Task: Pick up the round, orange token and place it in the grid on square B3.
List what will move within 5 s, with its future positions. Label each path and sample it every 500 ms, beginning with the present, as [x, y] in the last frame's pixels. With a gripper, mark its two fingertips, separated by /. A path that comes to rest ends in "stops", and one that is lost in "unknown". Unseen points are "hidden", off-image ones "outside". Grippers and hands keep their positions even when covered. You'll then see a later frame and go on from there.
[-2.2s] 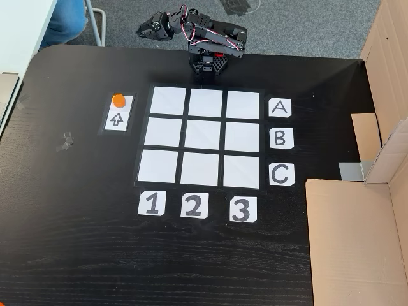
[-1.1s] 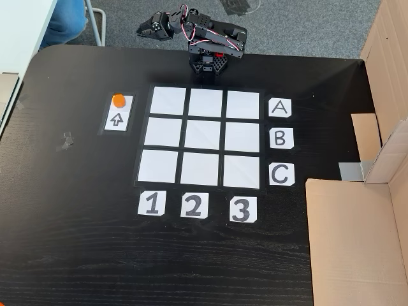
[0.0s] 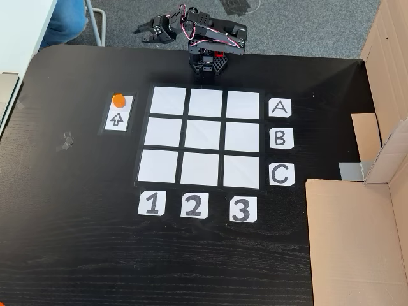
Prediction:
round orange token: [119, 101] [119, 101] [119, 101] [119, 101] [119, 101] [119, 101] [119, 101] [119, 101] [117, 100] [111, 95] [128, 79]
gripper: [140, 40]/[135, 35] [142, 41]/[124, 30] [132, 42]/[103, 36] [130, 58]/[100, 62] [126, 69]/[97, 81] [124, 77]/[100, 97] [125, 89]/[104, 111] [126, 94]/[103, 117] [124, 101]/[117, 107] [115, 96]/[110, 99] [117, 75]/[112, 78]

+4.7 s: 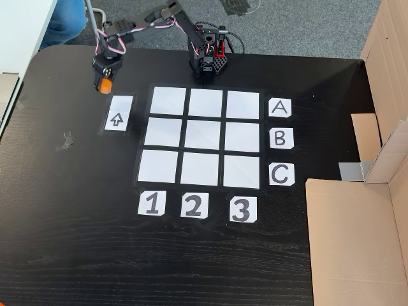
round orange token: [105, 86] [143, 75] [223, 85] [238, 109] [238, 126] [242, 132] stops
gripper: [108, 87]/[103, 90] [140, 77]/[137, 80] [219, 90]/[222, 93] [234, 110]/[237, 115] [235, 126]/[238, 131] [239, 131]/[242, 137] [238, 129]/[246, 146] [227, 122]/[235, 136] [142, 70]/[138, 60] [135, 26]/[135, 26] [138, 29]/[138, 28]

